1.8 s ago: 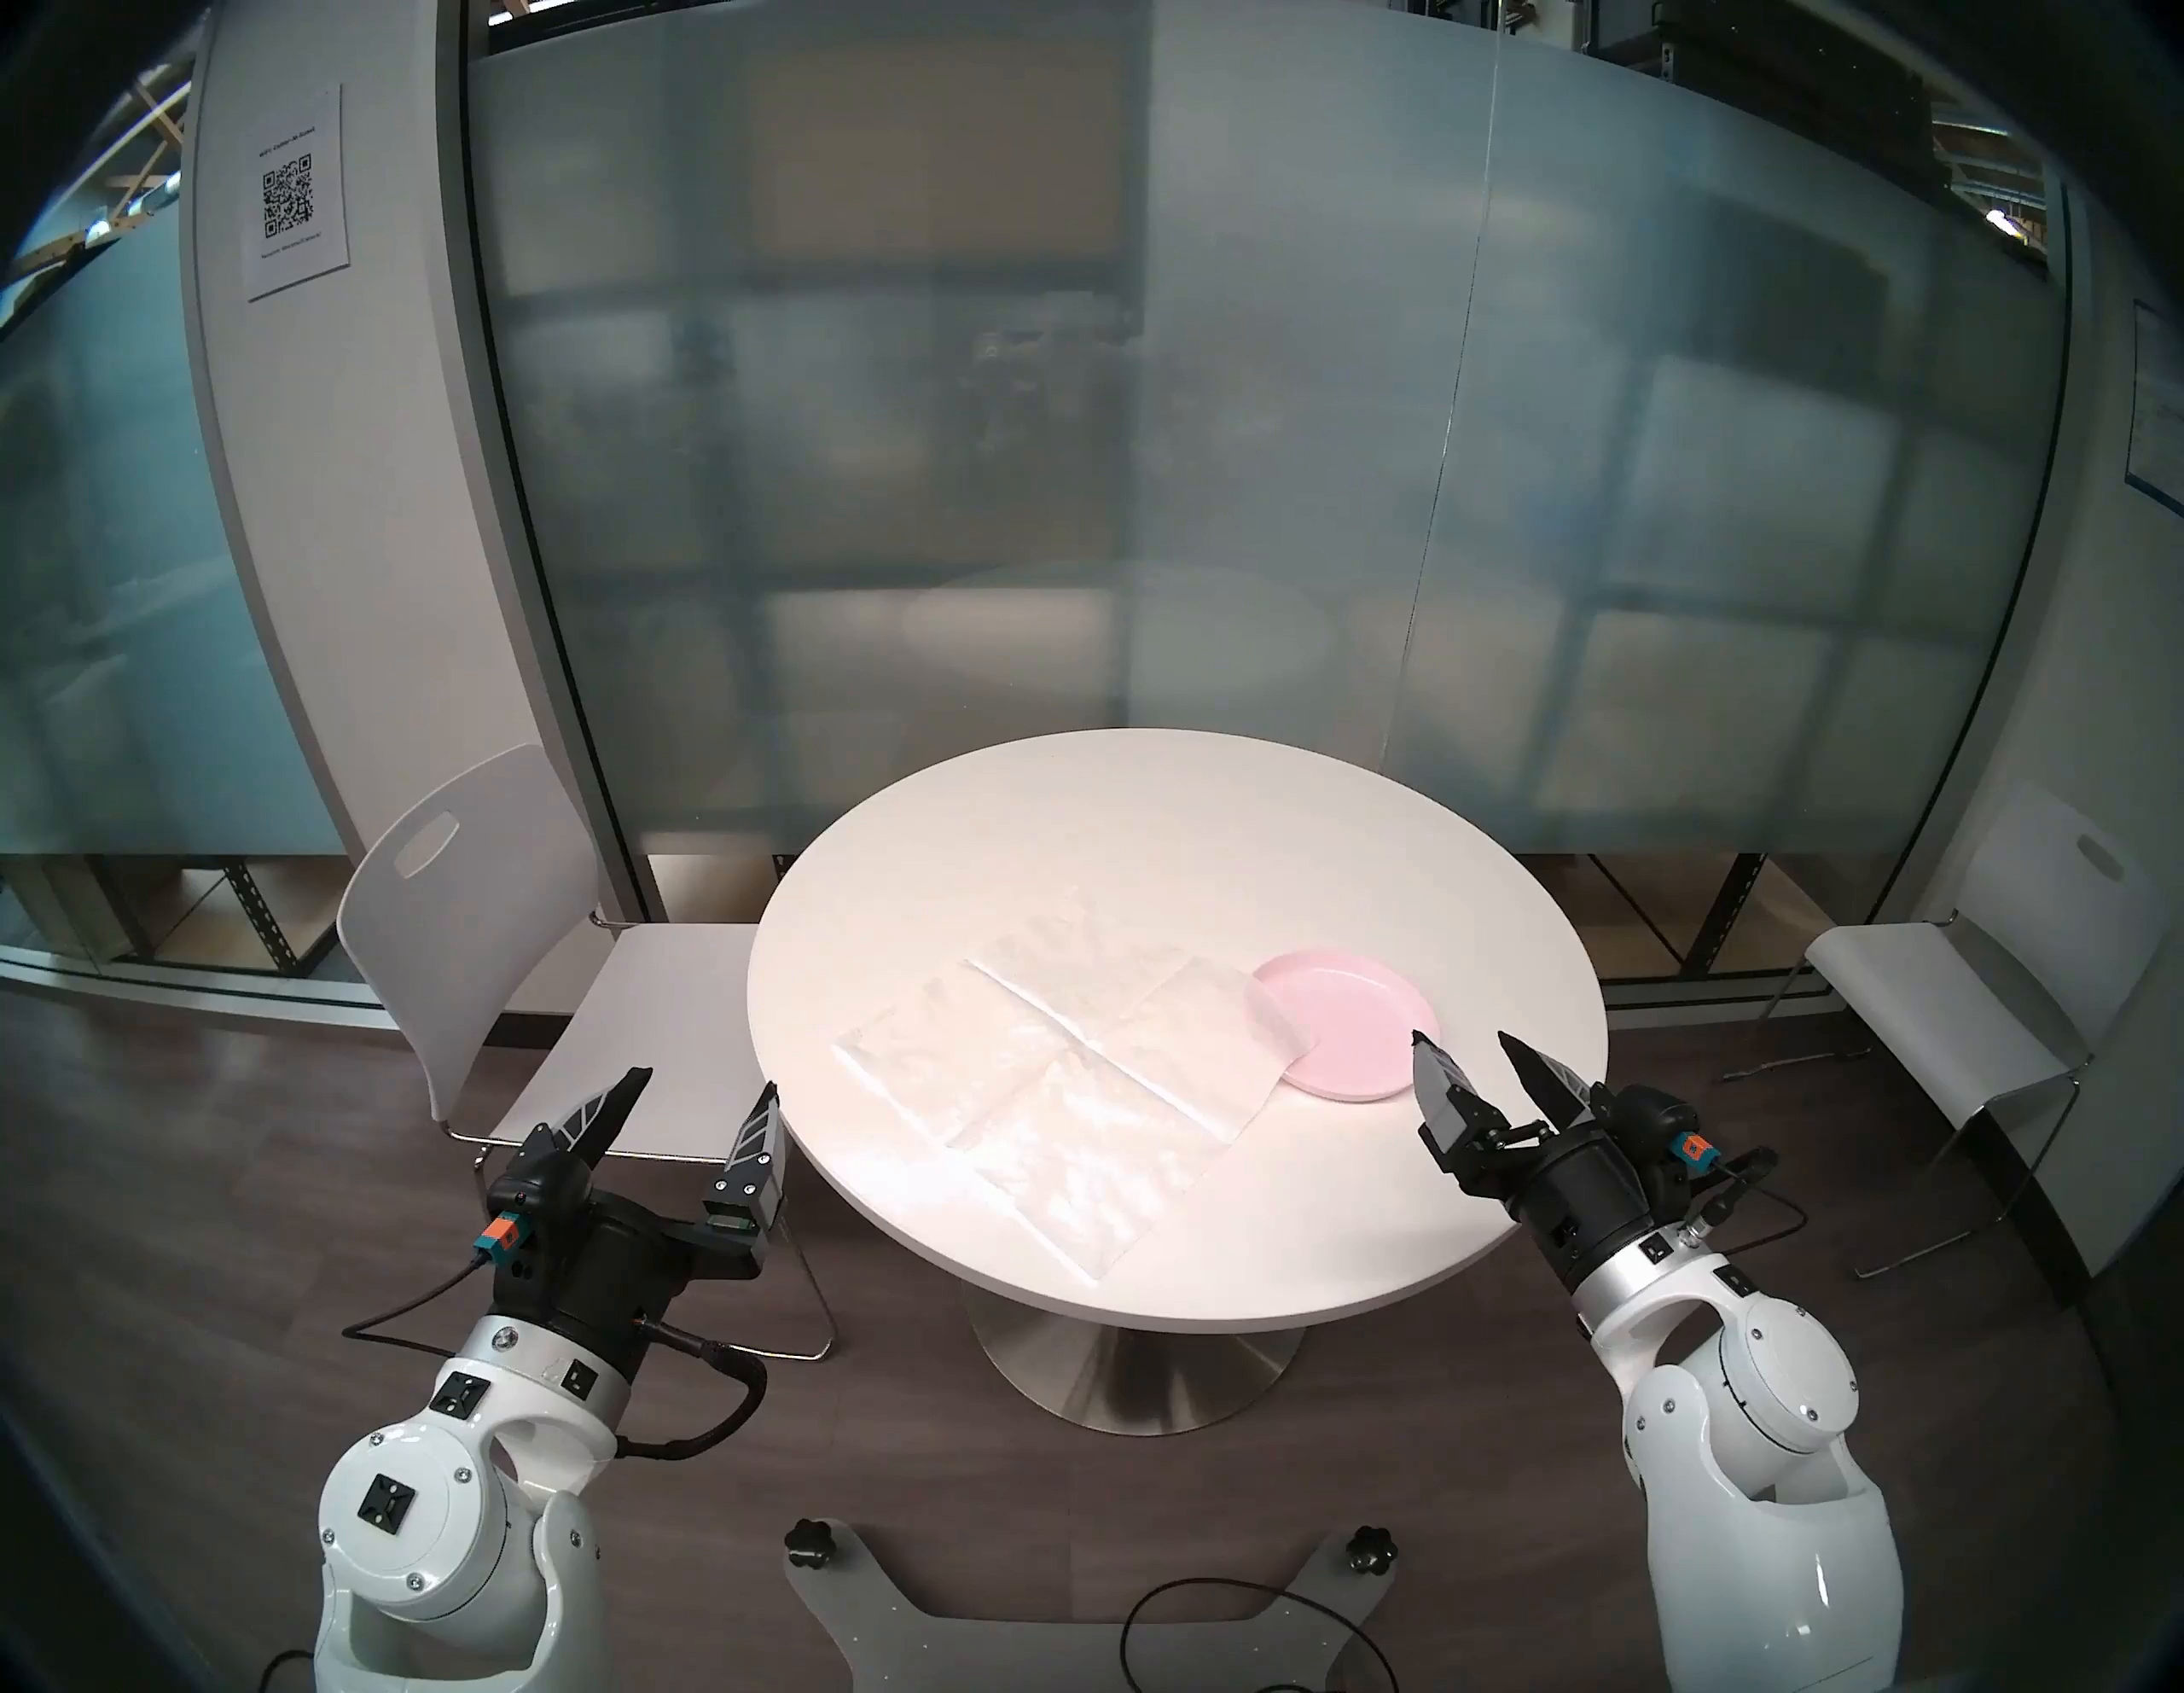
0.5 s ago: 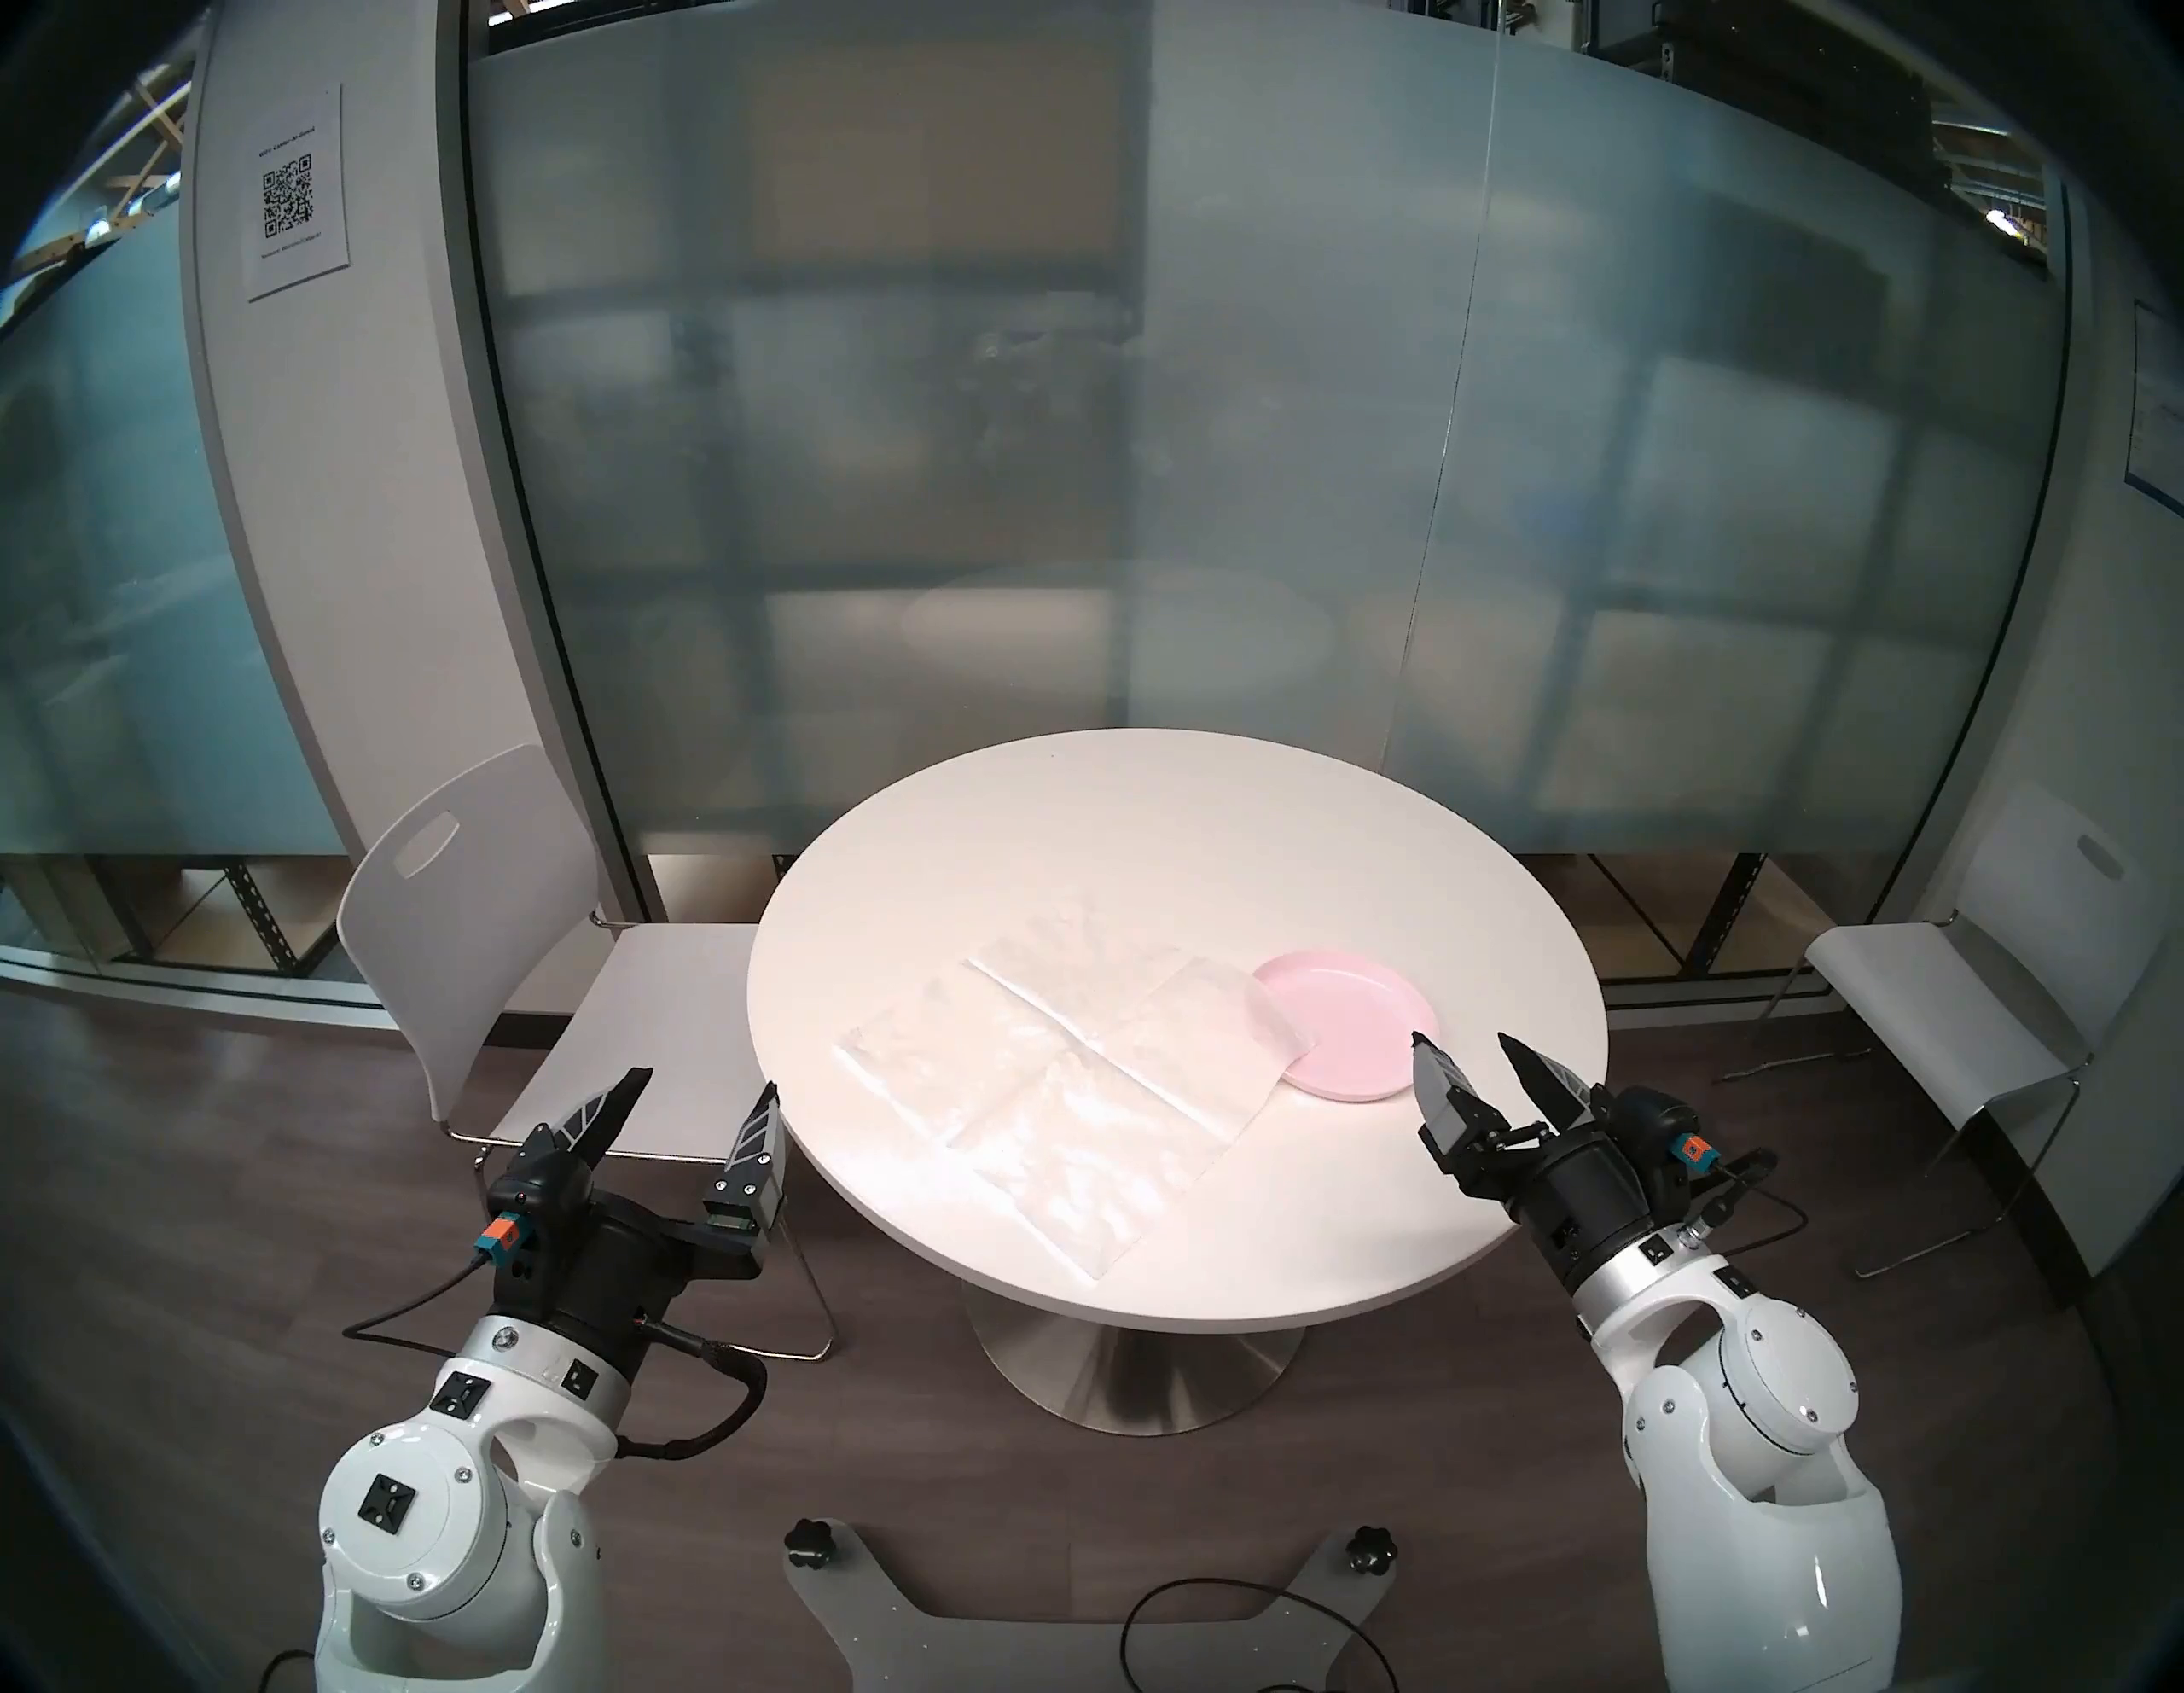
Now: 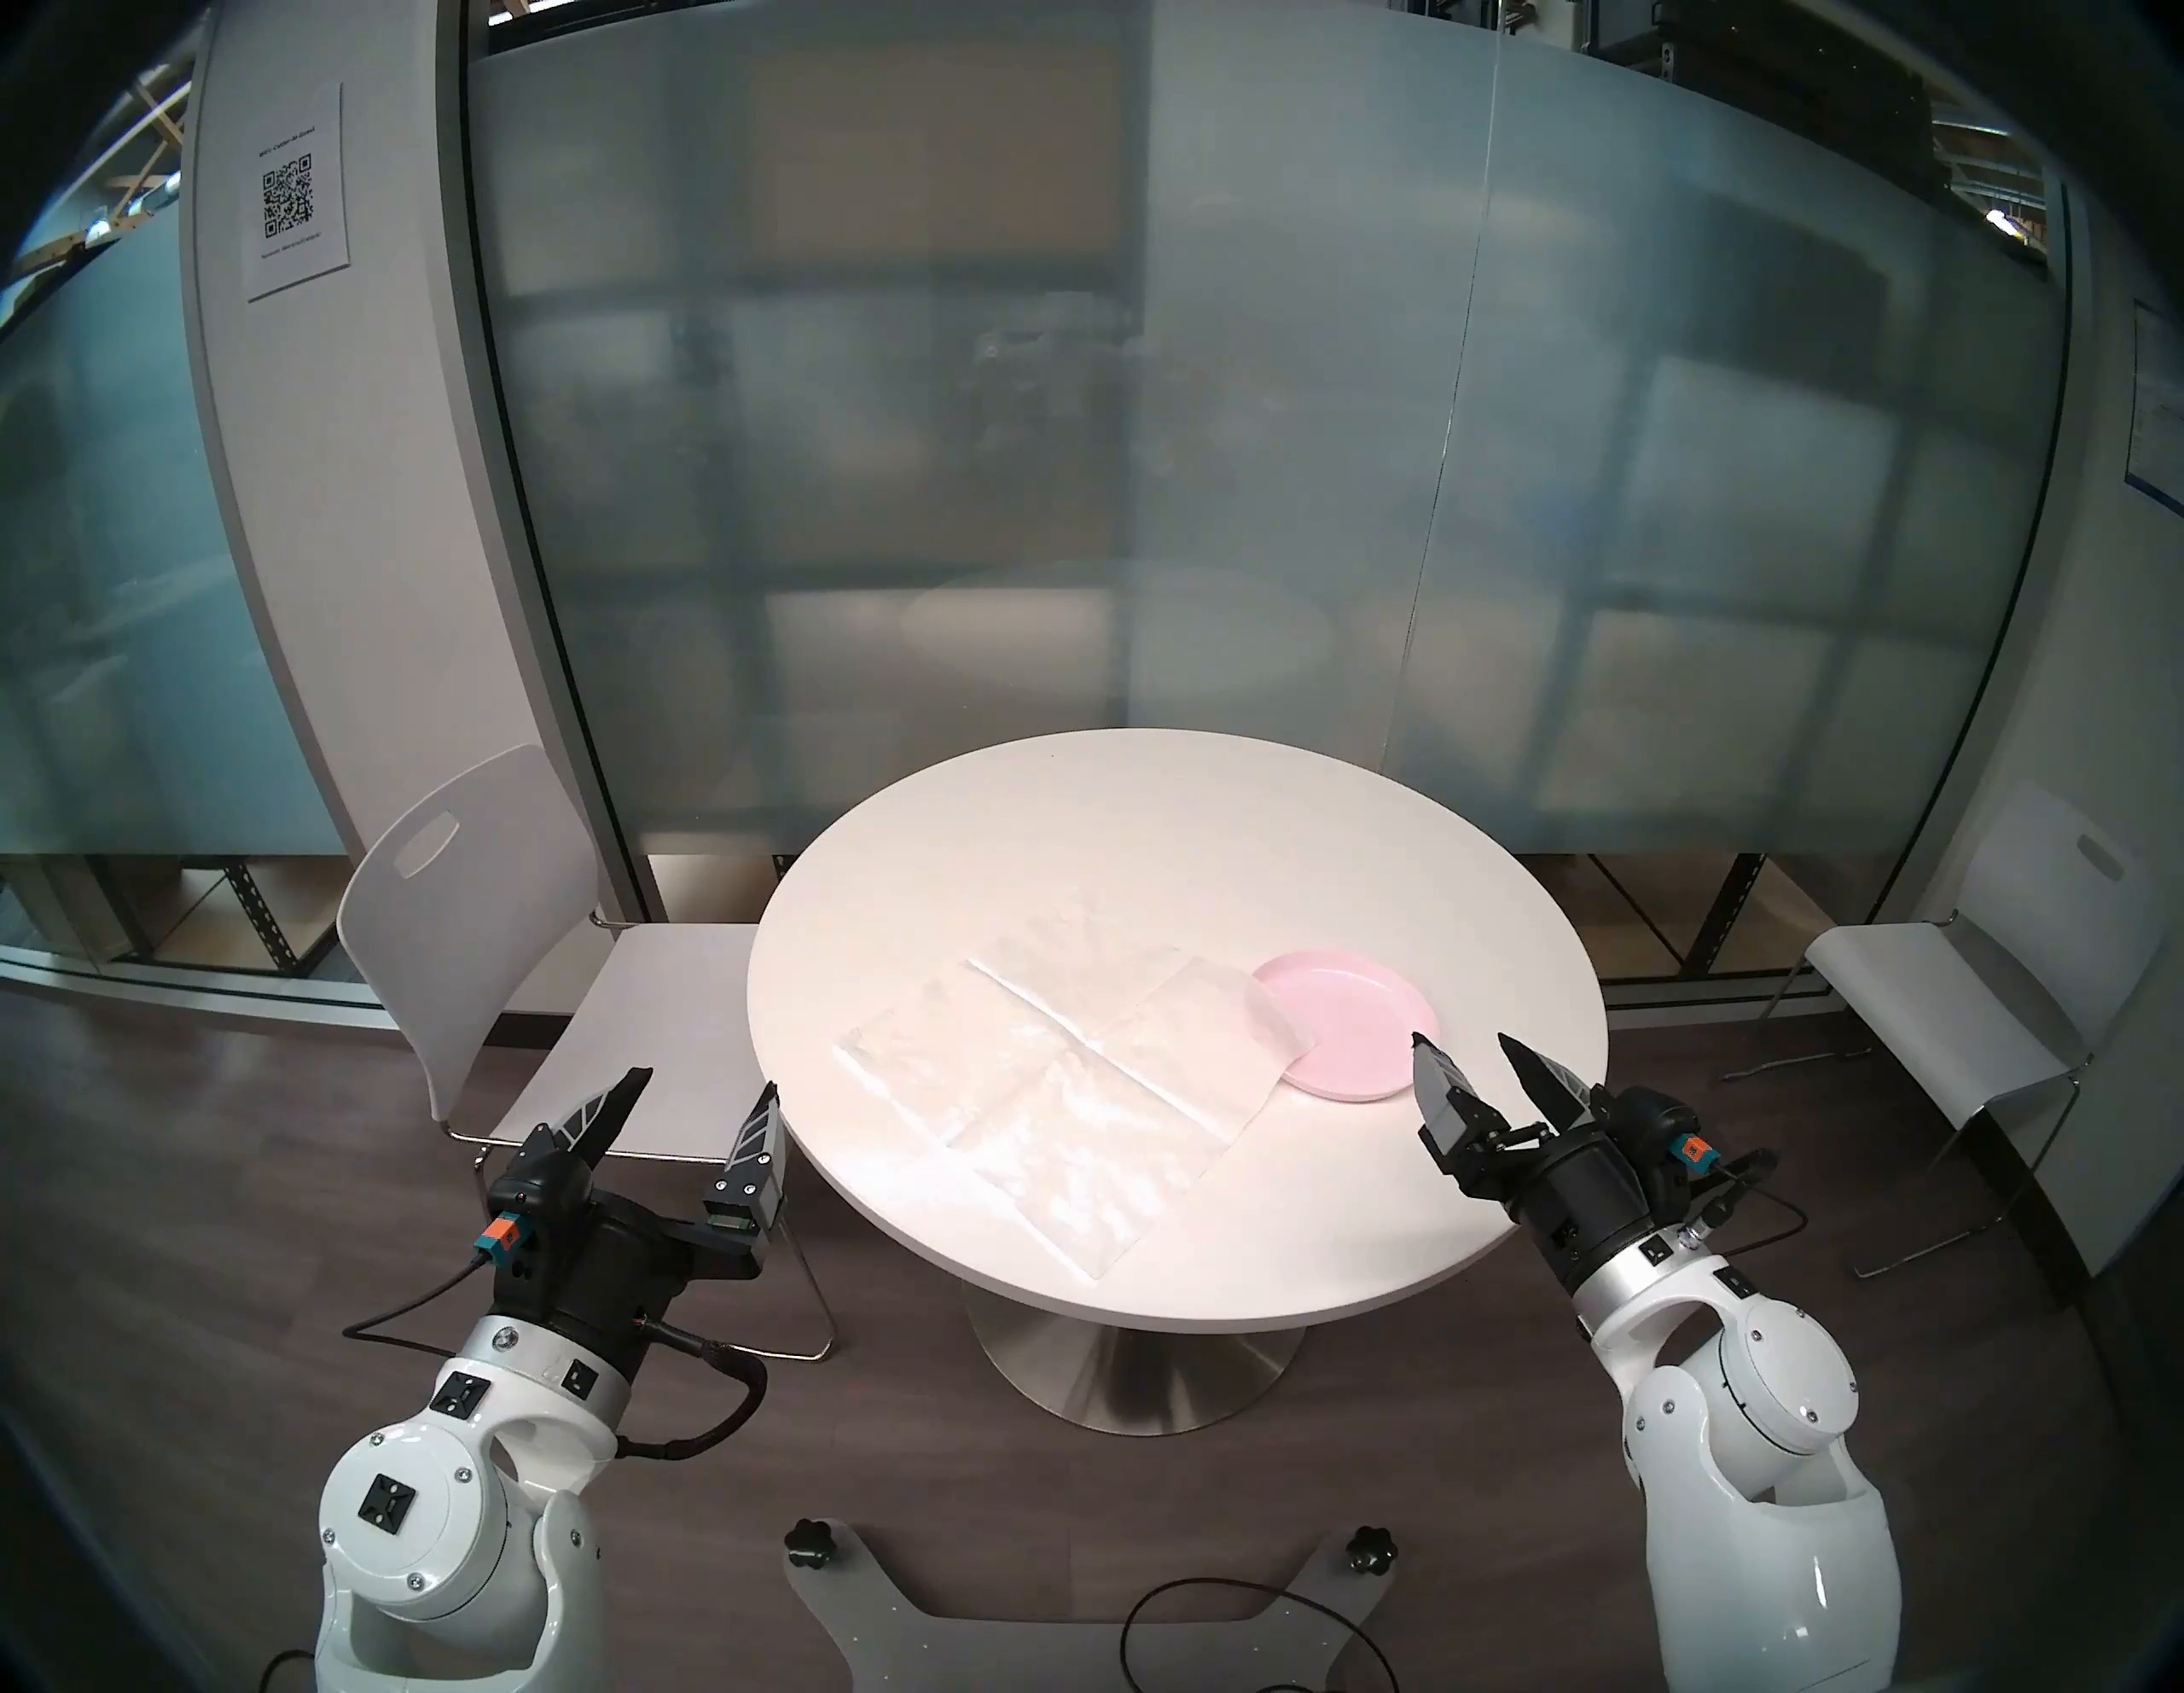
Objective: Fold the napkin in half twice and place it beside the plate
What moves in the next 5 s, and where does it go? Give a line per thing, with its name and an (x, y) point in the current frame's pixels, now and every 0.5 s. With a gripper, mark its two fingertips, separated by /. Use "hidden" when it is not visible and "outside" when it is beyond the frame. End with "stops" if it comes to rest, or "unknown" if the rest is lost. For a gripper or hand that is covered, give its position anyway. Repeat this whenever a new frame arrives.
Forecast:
robot's right gripper: (1495, 1043)/(1414, 1042) (1466, 1052)/(1388, 1051) (1403, 1071)/(1337, 1057) (1355, 1101)/(1297, 1071) (1330, 1111)/(1277, 1072) (1296, 1096)/(1243, 1057) (1277, 1081)/(1219, 1049) (1274, 1079)/(1216, 1047) (1263, 1066)/(1206, 1034) (1230, 1059)/(1205, 1045) (1223, 1055)/(1198, 1048)

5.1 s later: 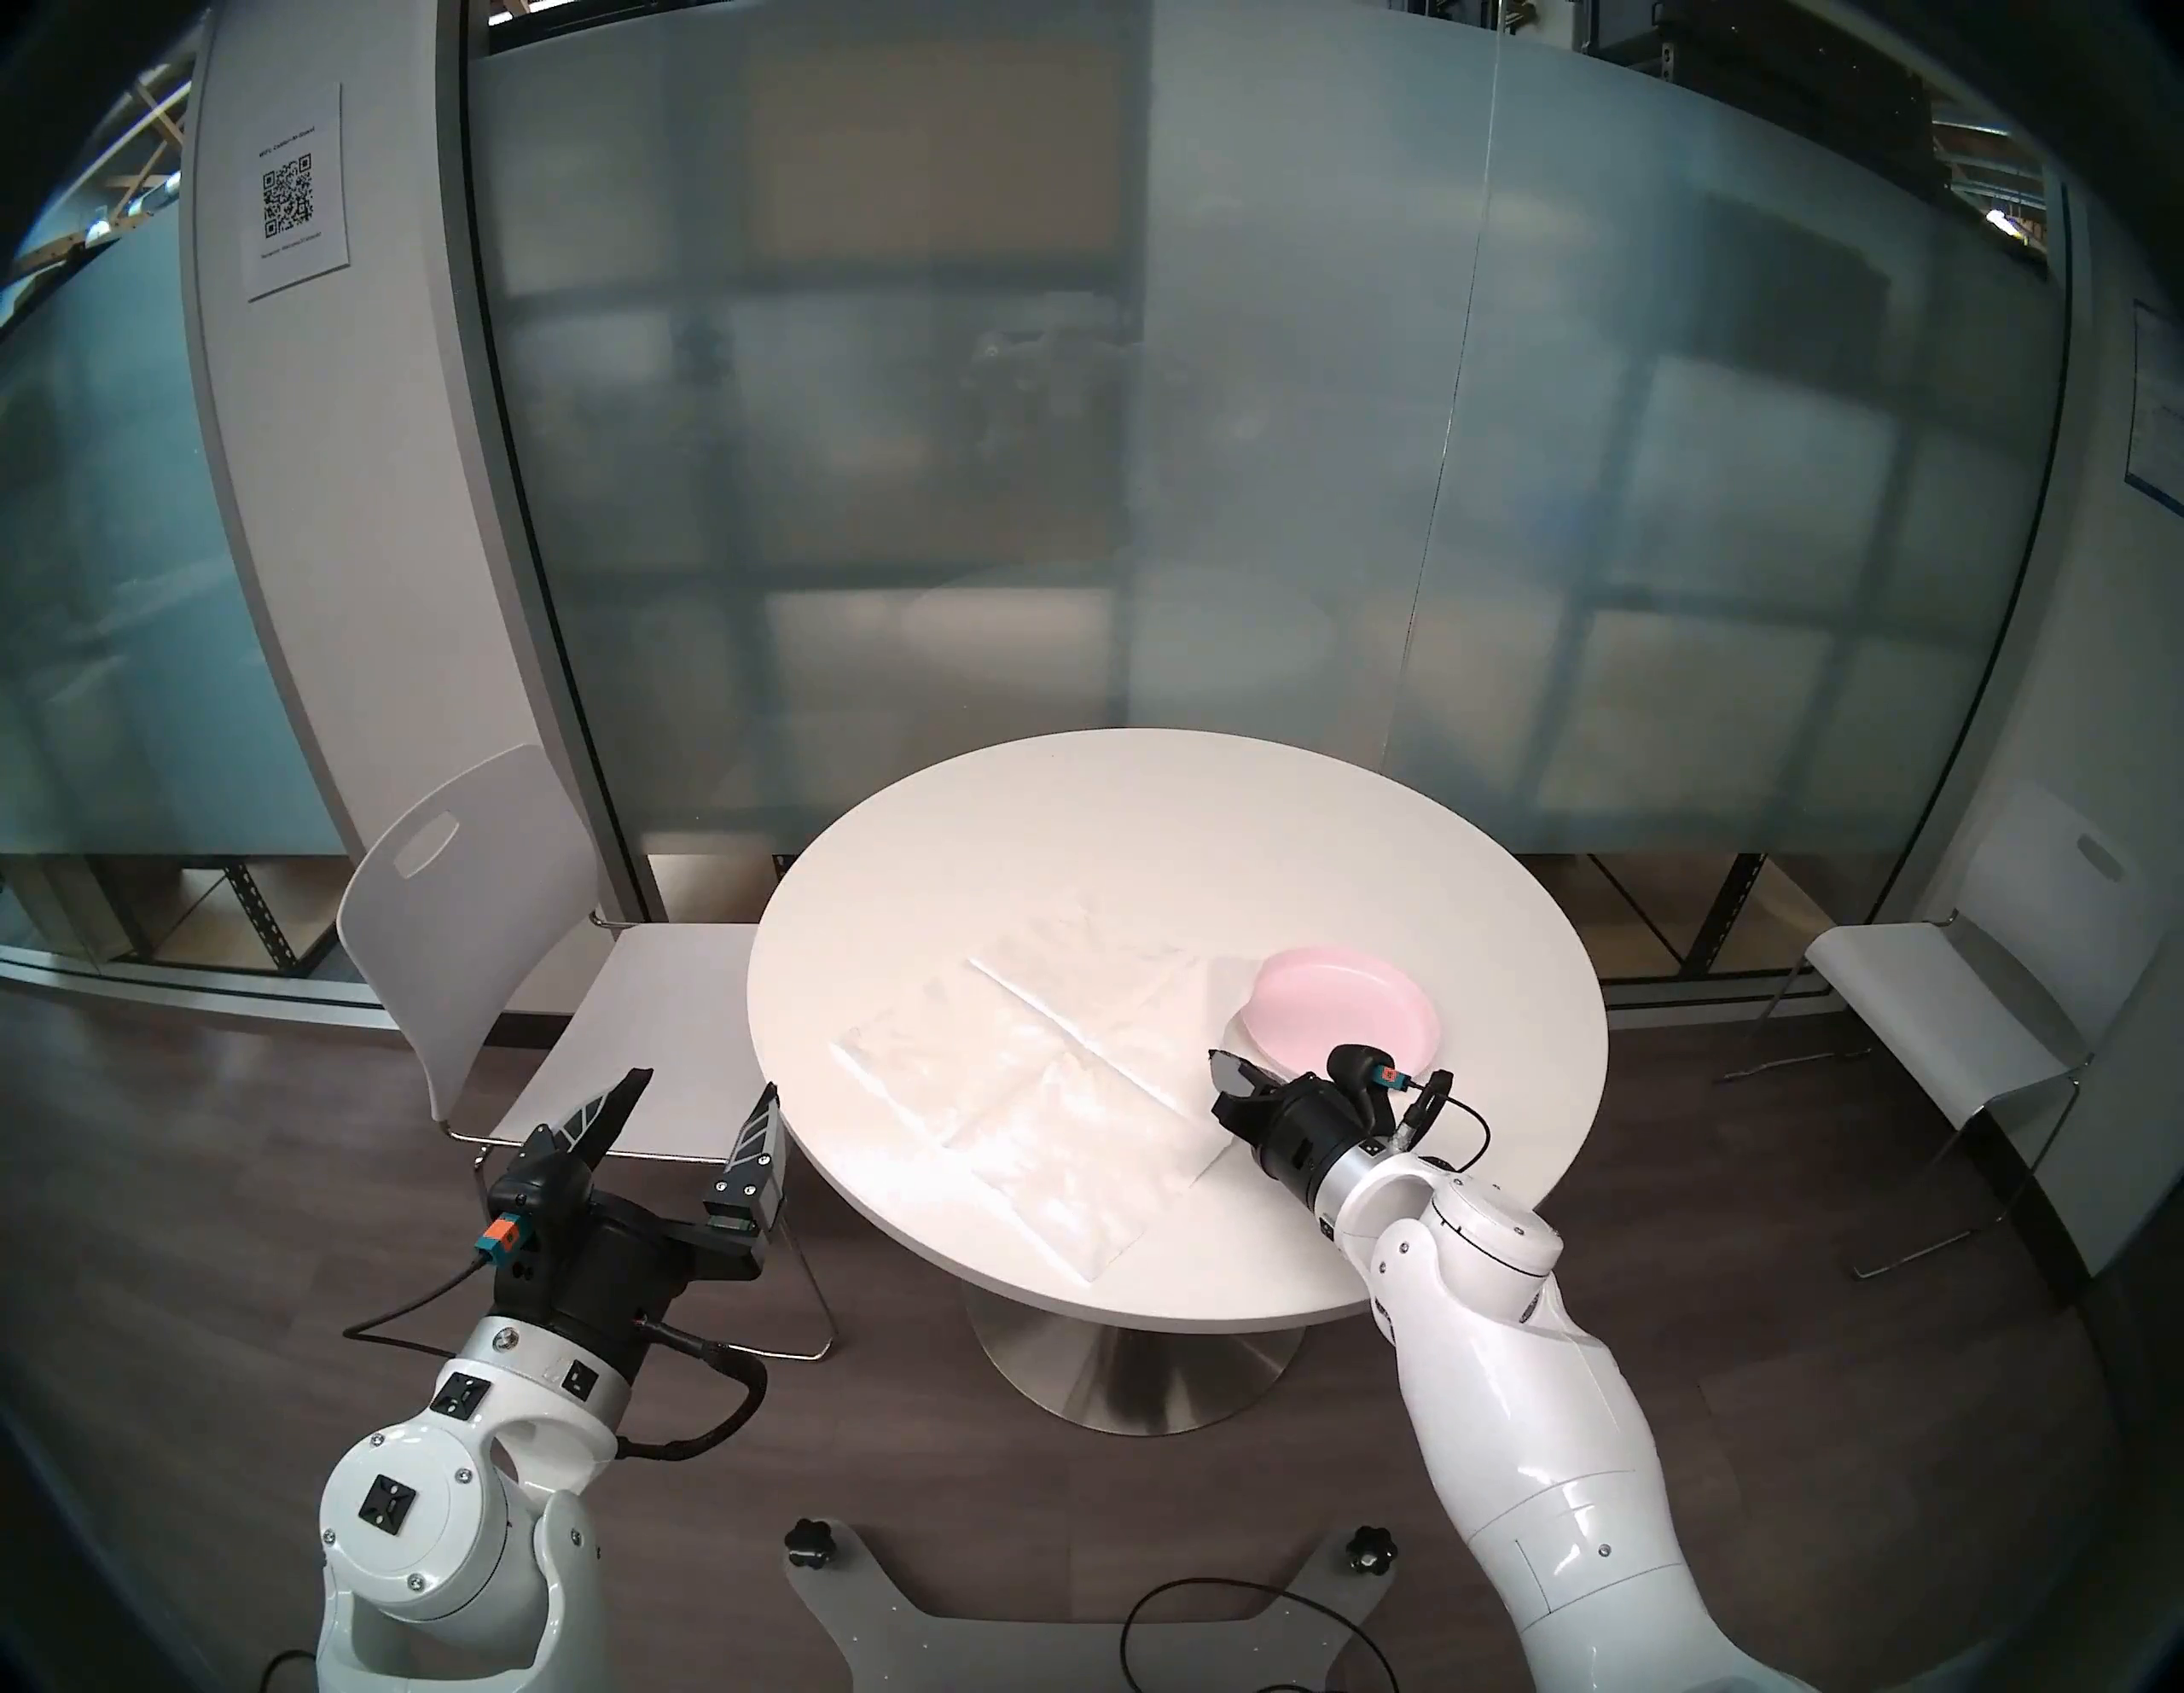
white paper napkin: (1065, 1065) (1056, 1069) (1046, 1075) (1037, 1084) (1037, 1096) (1041, 1098) (1045, 1101) (1045, 1101) (1032, 1091) (1019, 1082) (1011, 1074)
robot's left gripper: (649, 1073)/(771, 1084) (649, 1073)/(771, 1084) (649, 1073)/(771, 1084) (693, 1061)/(814, 1077) (823, 1097)/(932, 1124) (902, 1144)/(999, 1185) (929, 1143)/(1021, 1185) (954, 1159)/(1041, 1208) (976, 1166)/(1060, 1218) stops
robot's right gripper: (1223, 1059)/(1202, 1053) (1211, 1060)/(1208, 1059) (1188, 1065)/(1186, 1066) (1190, 1069)/(1187, 1070) (1173, 1109)/(1171, 1111) (1186, 1116)/(1184, 1118) (1206, 1123)/(1203, 1125) (1195, 1121)/(1193, 1123) (1168, 1135)/(1167, 1138) (1124, 1175)/(1123, 1178) (1097, 1201)/(1096, 1205)

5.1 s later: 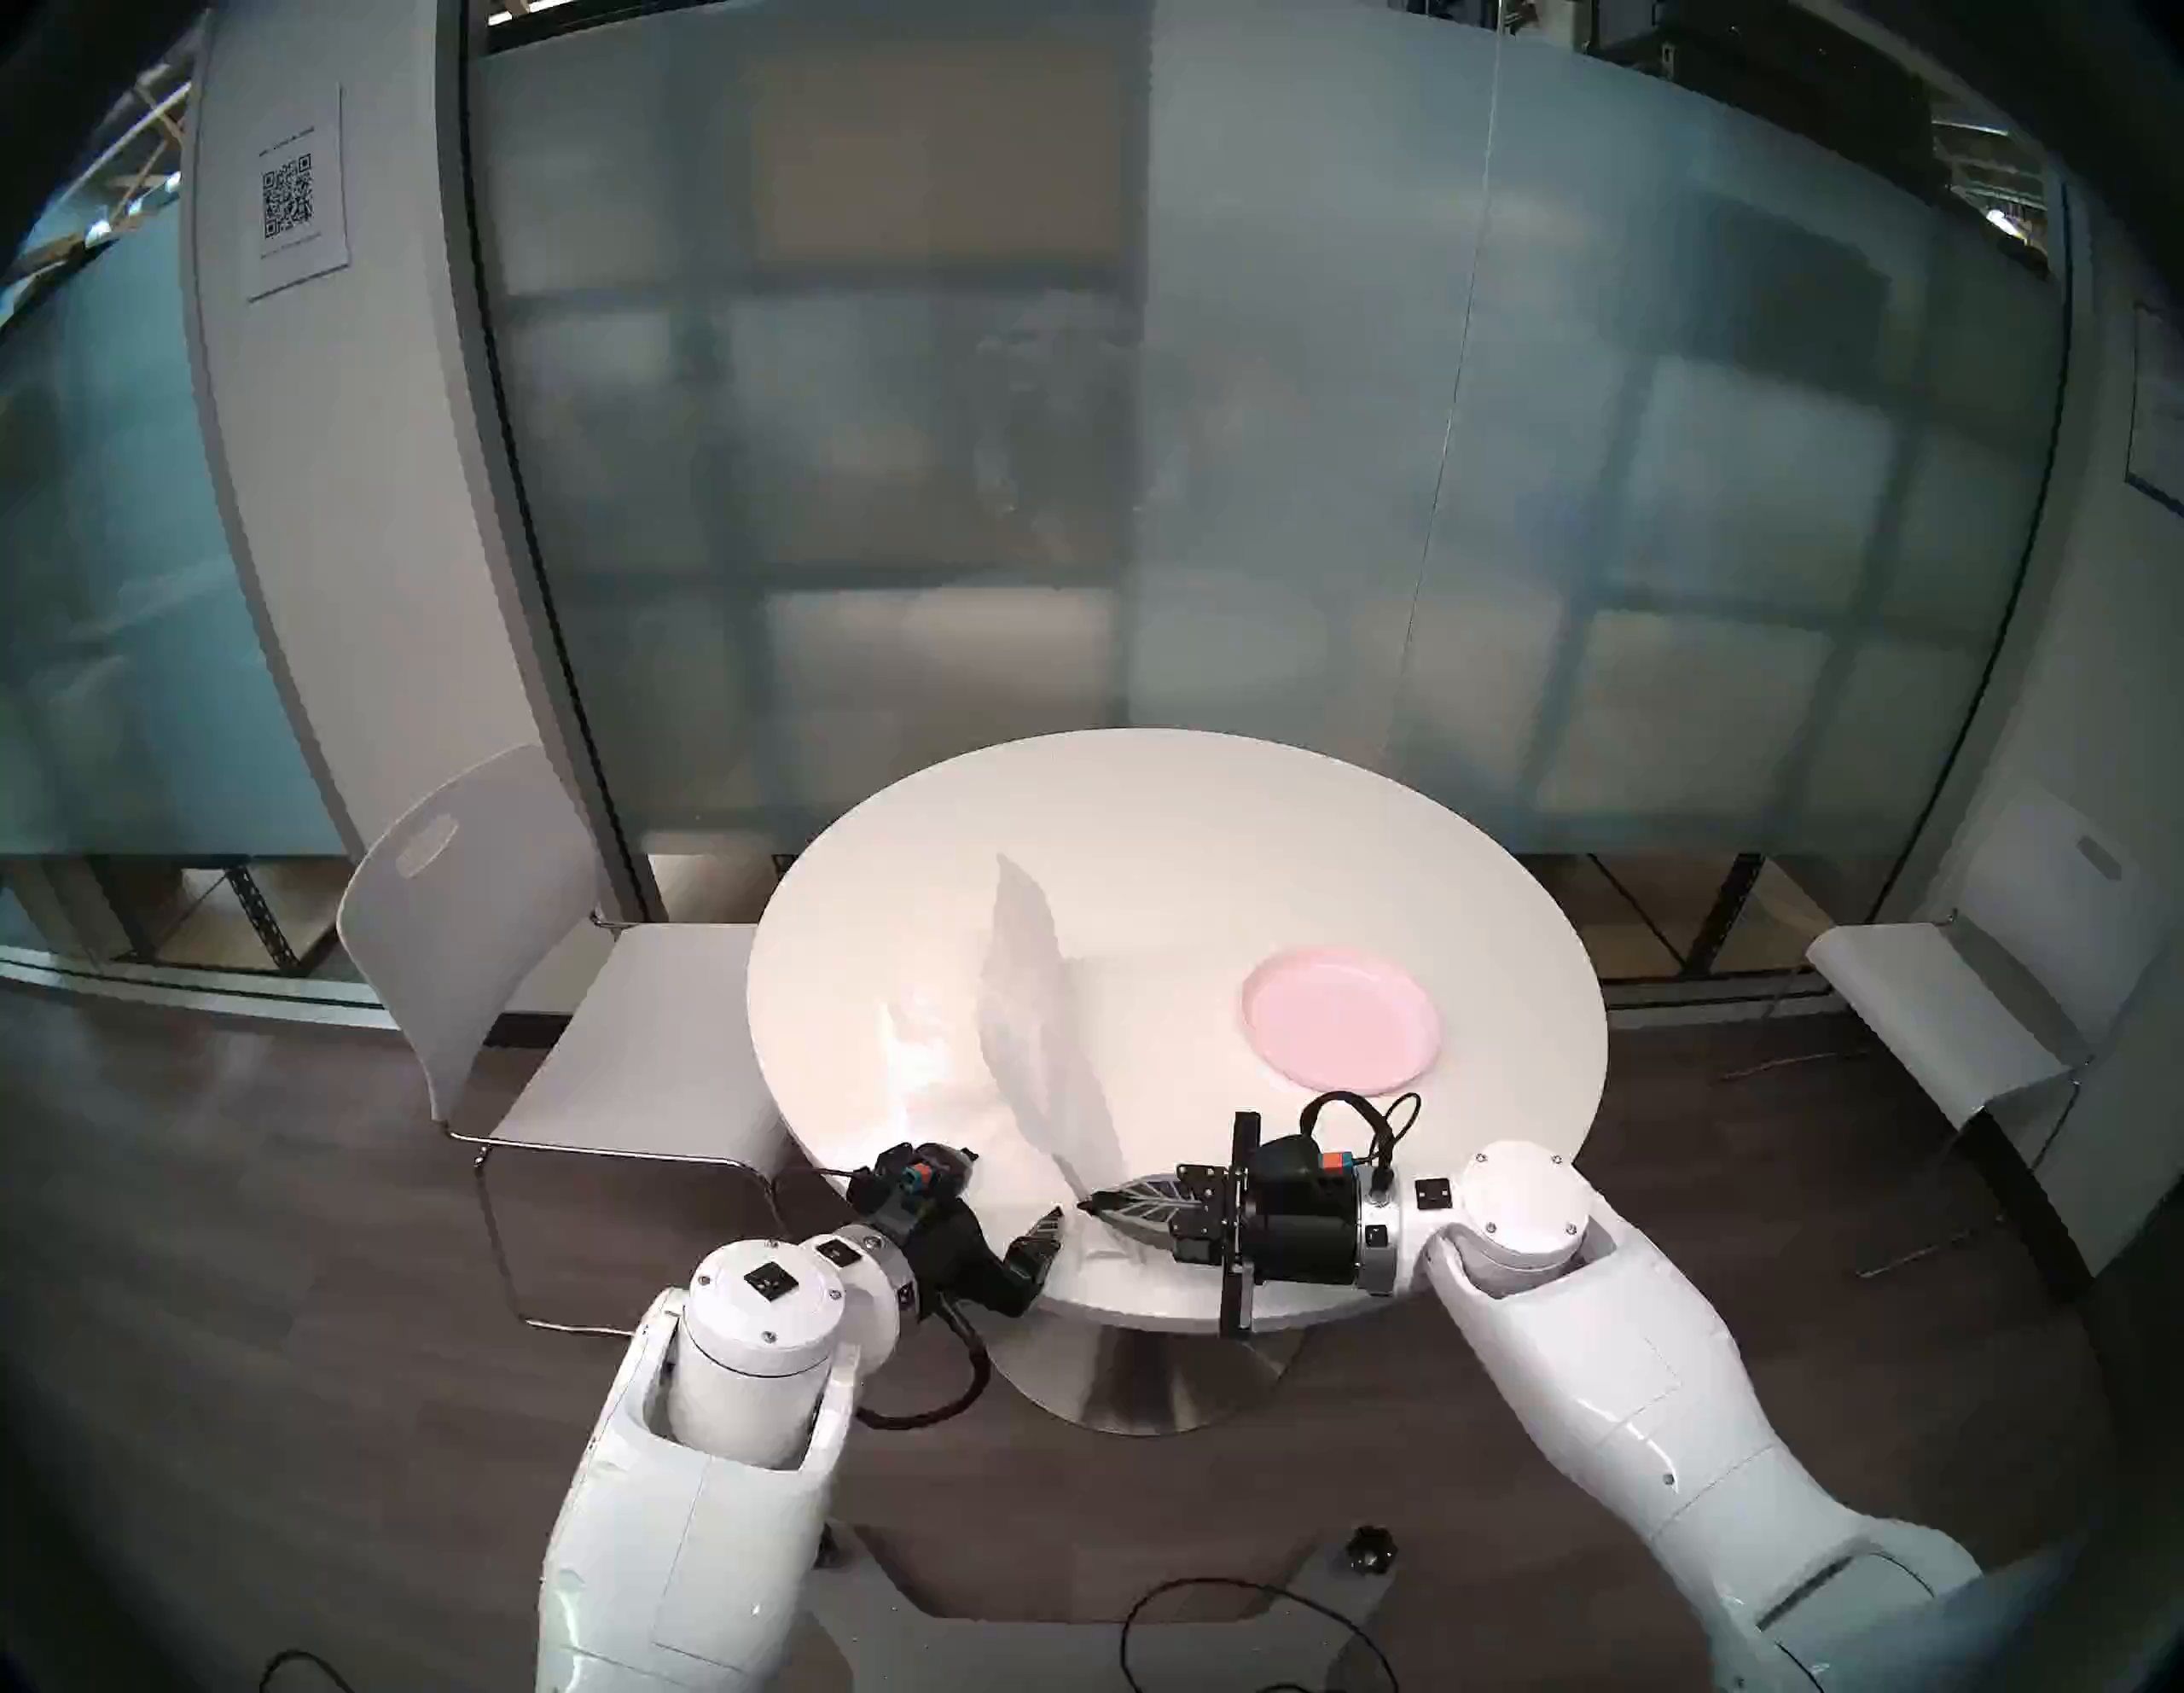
white paper napkin: (1010, 1072) (996, 1106) (1003, 1116) (1009, 1129) (1015, 1142) stops
robot's left gripper: (976, 1153)/(1058, 1205) (964, 1159)/(1046, 1211) (972, 1164)/(1054, 1217) (980, 1177)/(1062, 1237) (971, 1177)/(1054, 1245) (979, 1213)/(1062, 1284) (919, 1201)/(1004, 1268) (919, 1200)/(1007, 1266) (933, 1218)/(1021, 1285) (940, 1226)/(1029, 1295) (927, 1232)/(1018, 1303)
robot's right gripper: (1093, 1202)/(1092, 1206) (1081, 1206)/(1081, 1210) (1105, 1190)/(1102, 1215) (1172, 1126)/(1155, 1225) (1198, 1084)/(1174, 1167) (1181, 1047)/(1152, 1122) (1156, 1048)/(1136, 1122) (1142, 1063)/(1137, 1134) (1106, 1093)/(1109, 1157) (1091, 1096)/(1094, 1155) (1086, 1106)/(1087, 1157)

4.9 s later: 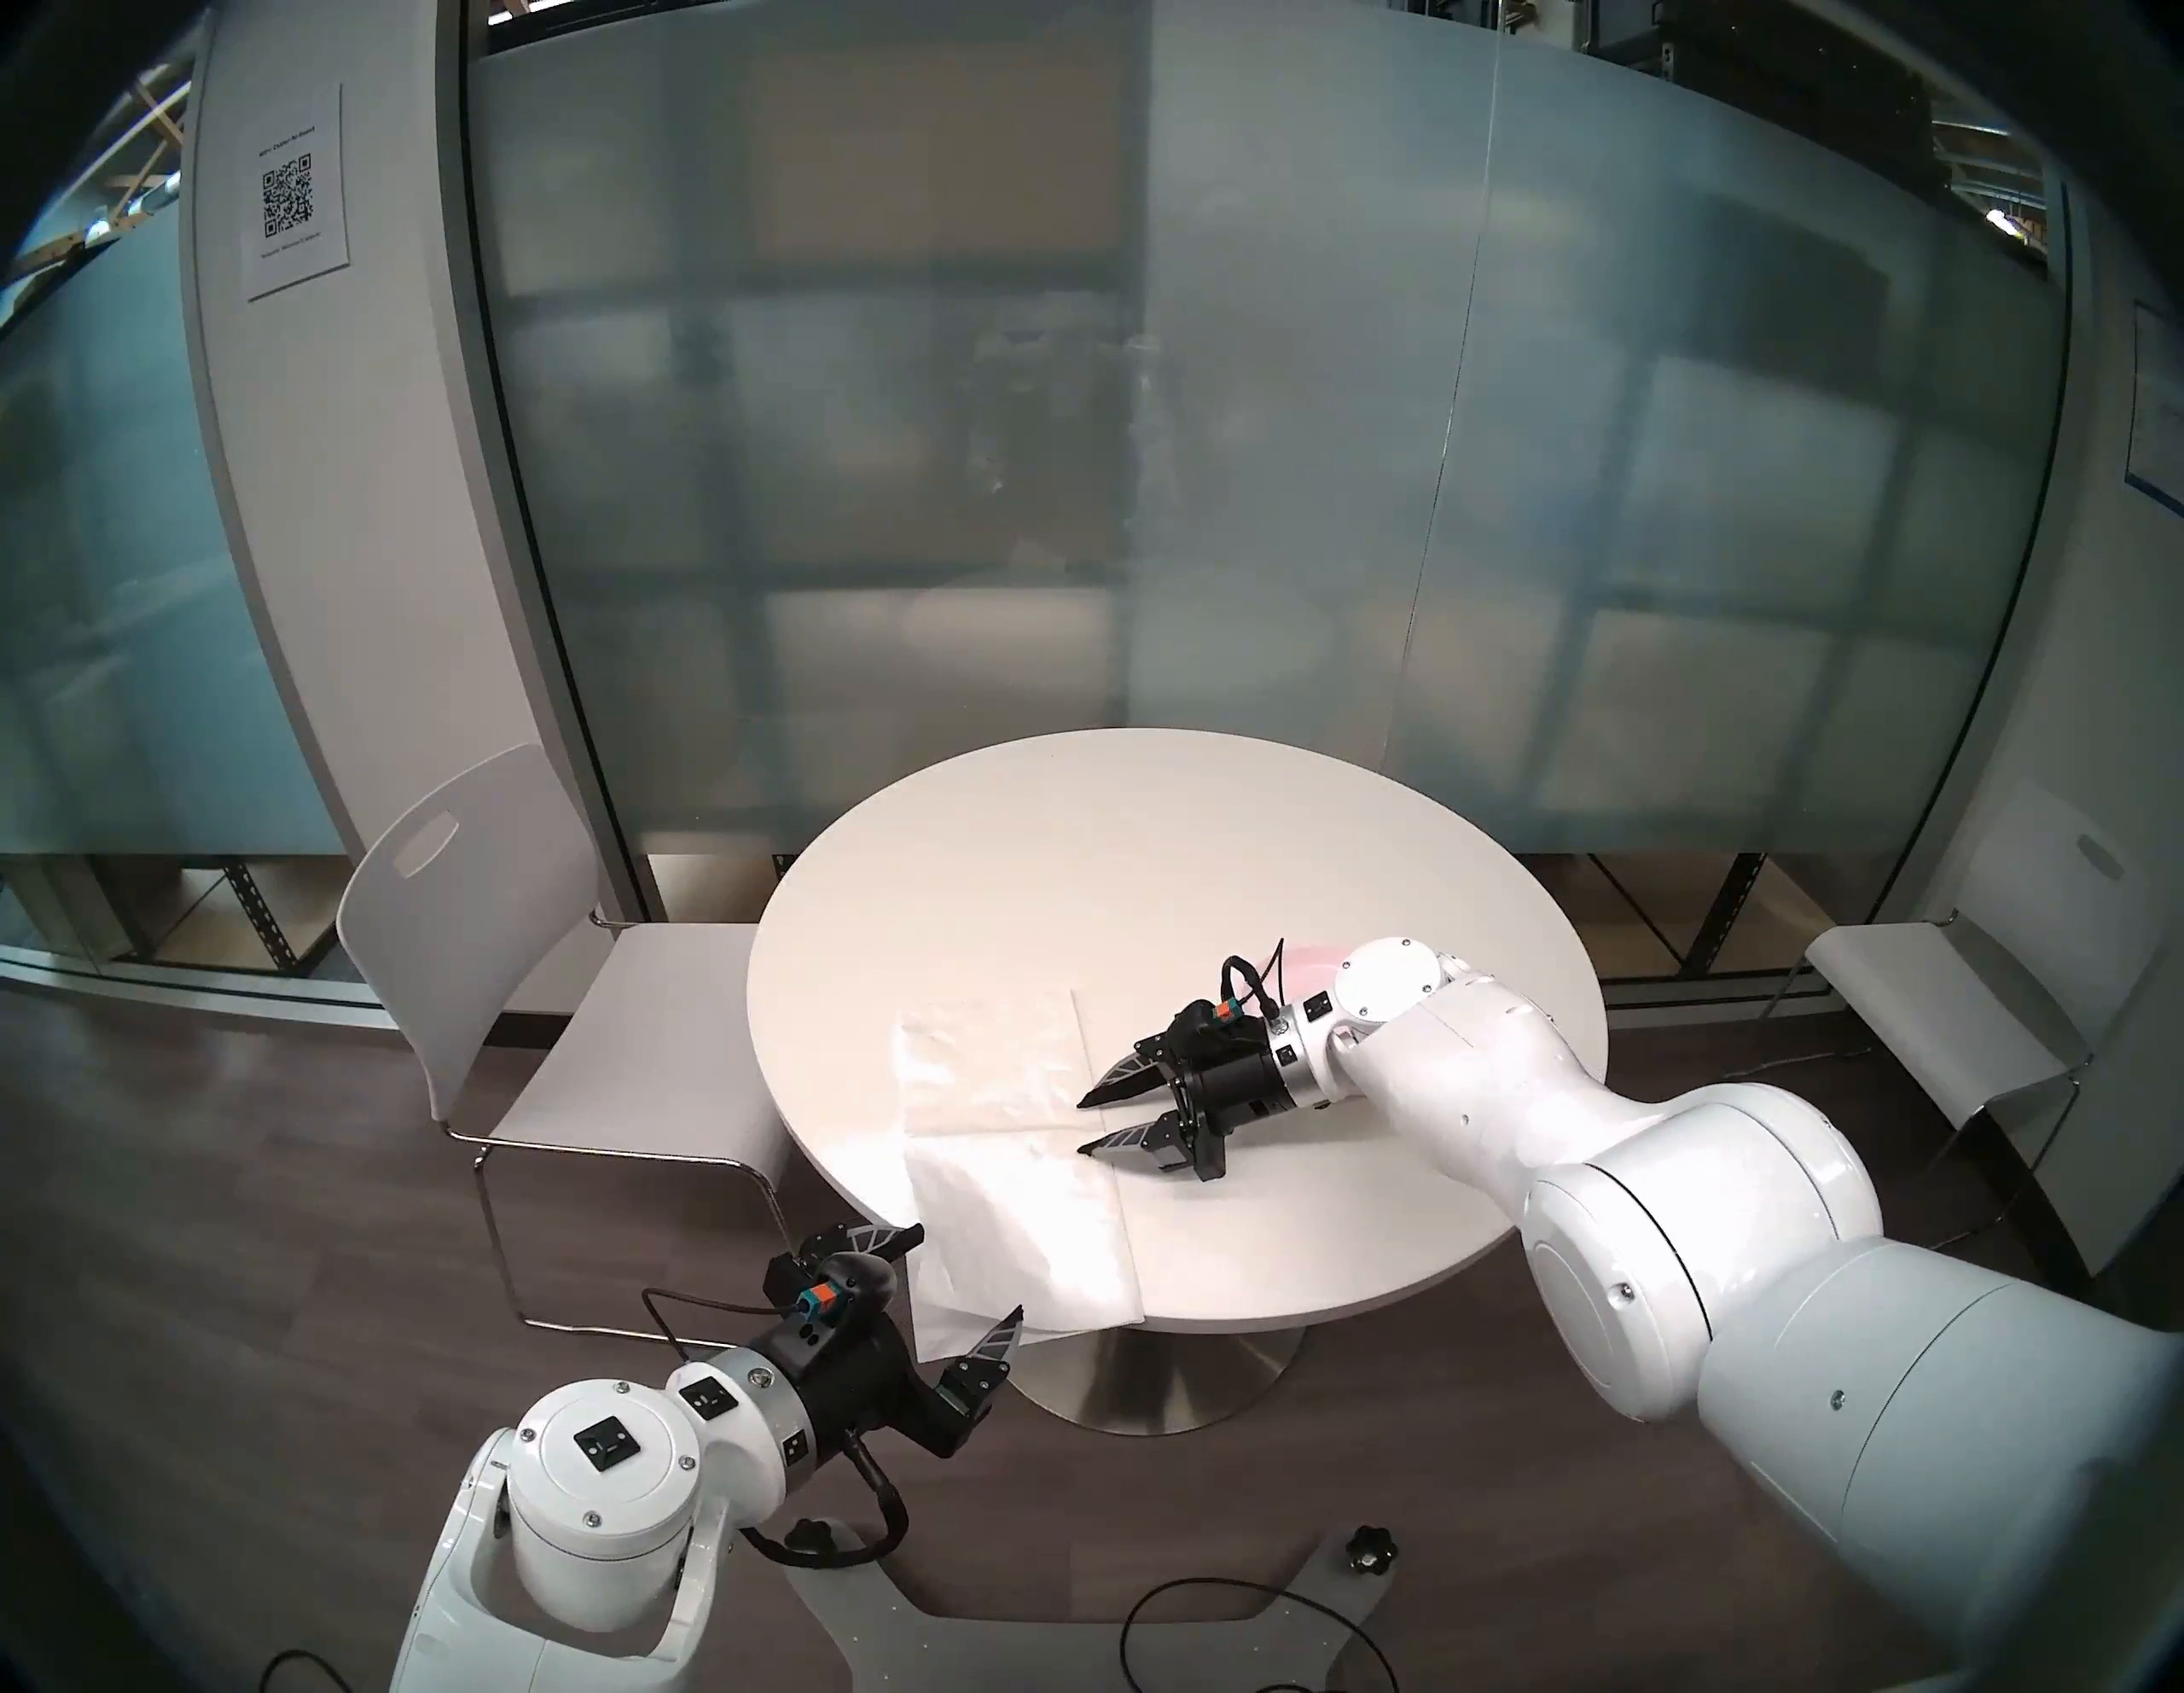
white paper napkin: (1010, 1157) (1017, 1164) (1017, 1166) (1024, 1154) (1033, 1124) (1036, 1086) (1059, 1036) (1099, 1009) (1113, 991) (1098, 946) (1086, 941)
robot's left gripper: (930, 1231)/(1020, 1302) (922, 1233)/(1012, 1304) (914, 1233)/(1004, 1306) (887, 1234)/(979, 1303) (871, 1241)/(961, 1310) (871, 1251)/(961, 1319) (889, 1252)/(978, 1319) (895, 1246)/(985, 1312) (895, 1247)/(984, 1313) (872, 1247)/(963, 1310) (807, 1184)/(902, 1238)
robot's right gripper: (1085, 1100)/(1087, 1152) (1085, 1116)/(1089, 1155) (1085, 1122)/(1087, 1140) (1091, 1106)/(1092, 1110) (1109, 1054)/(1108, 1057) (1112, 994)/(1112, 997) (1136, 948)/(1135, 950) (1164, 927)/(1163, 929) (1175, 925)/(1174, 926) (1159, 881)/(1159, 882) (1144, 842)/(1143, 844)

